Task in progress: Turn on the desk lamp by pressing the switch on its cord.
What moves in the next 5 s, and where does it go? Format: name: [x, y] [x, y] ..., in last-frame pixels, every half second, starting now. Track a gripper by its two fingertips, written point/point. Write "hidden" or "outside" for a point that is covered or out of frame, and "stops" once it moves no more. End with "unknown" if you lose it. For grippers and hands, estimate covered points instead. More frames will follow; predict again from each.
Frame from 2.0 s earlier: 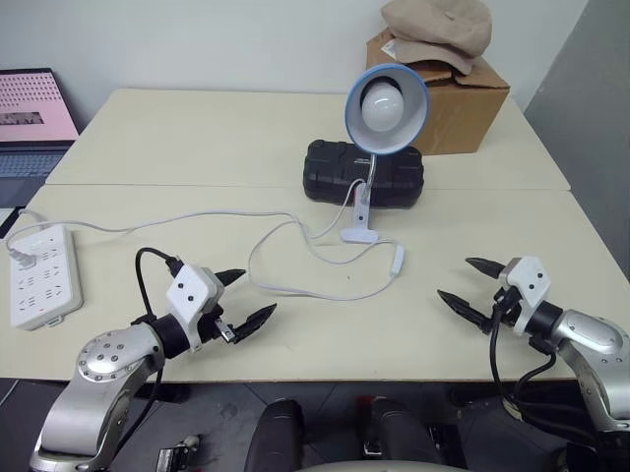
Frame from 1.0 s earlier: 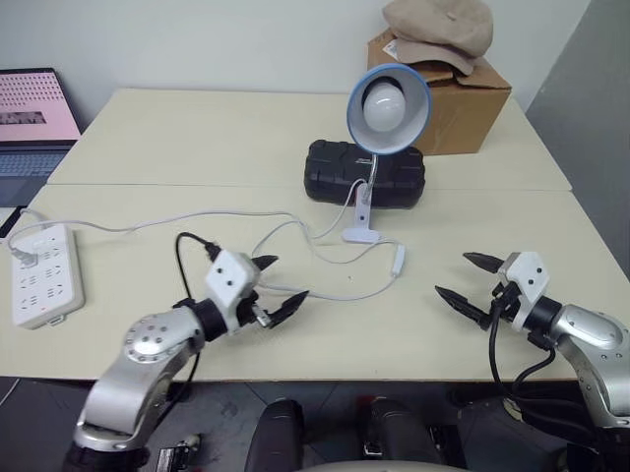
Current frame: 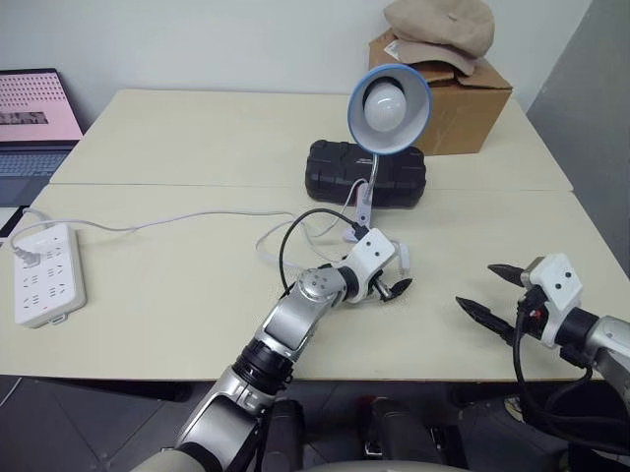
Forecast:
white inline cord switch: [404, 259] [405, 259] [405, 259] [404, 259] [403, 258] [384, 252] [362, 249] [340, 263] [332, 271] [325, 279] [326, 282]
left gripper: [391, 248]/[412, 279] [353, 235]/[378, 268] [358, 239]/[381, 274] [377, 247]/[396, 274] [396, 256]/[411, 274] [377, 260]/[386, 270] [352, 262]/[358, 267] [326, 276]/[331, 280] [323, 279]/[328, 286] [319, 282]/[325, 291] [321, 282]/[326, 293]
right gripper: [487, 266]/[455, 297] [486, 265]/[454, 296] [486, 265]/[455, 297] [486, 265]/[455, 296] [485, 265]/[455, 296] [474, 264]/[445, 297] [462, 261]/[435, 296] [452, 263]/[427, 299] [445, 265]/[421, 303] [438, 268]/[416, 306] [417, 262]/[399, 304]

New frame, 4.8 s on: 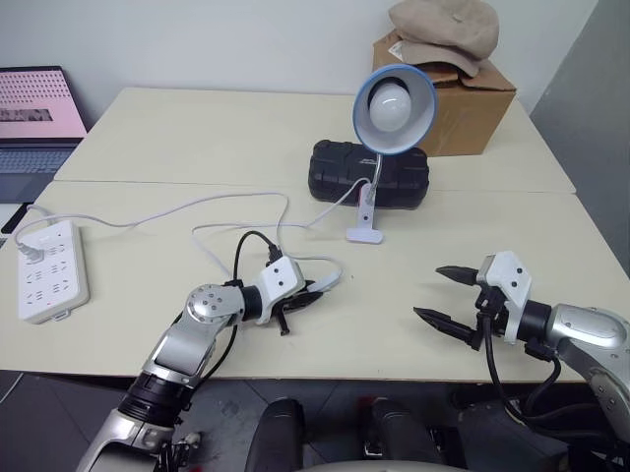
white inline cord switch: [324, 282] [330, 281] [334, 283] [335, 286] [336, 288] [338, 286] [339, 284] [338, 285] [337, 286] [334, 280] [336, 279]
left gripper: [319, 283]/[324, 293] [324, 280]/[329, 292] [327, 281]/[332, 294] [328, 284]/[333, 296] [330, 285]/[334, 297] [331, 284]/[336, 296] [332, 282]/[337, 295] [332, 282]/[337, 295] [331, 282]/[335, 295] [328, 278]/[332, 290] [330, 270]/[334, 291]
right gripper: [435, 269]/[413, 308] [389, 250]/[376, 299] [356, 251]/[349, 303] [334, 263]/[334, 312] [334, 275]/[334, 302] [333, 277]/[333, 301] [335, 273]/[336, 304] [341, 276]/[342, 296] [338, 278]/[339, 296] [357, 265]/[357, 307] [376, 265]/[370, 315]

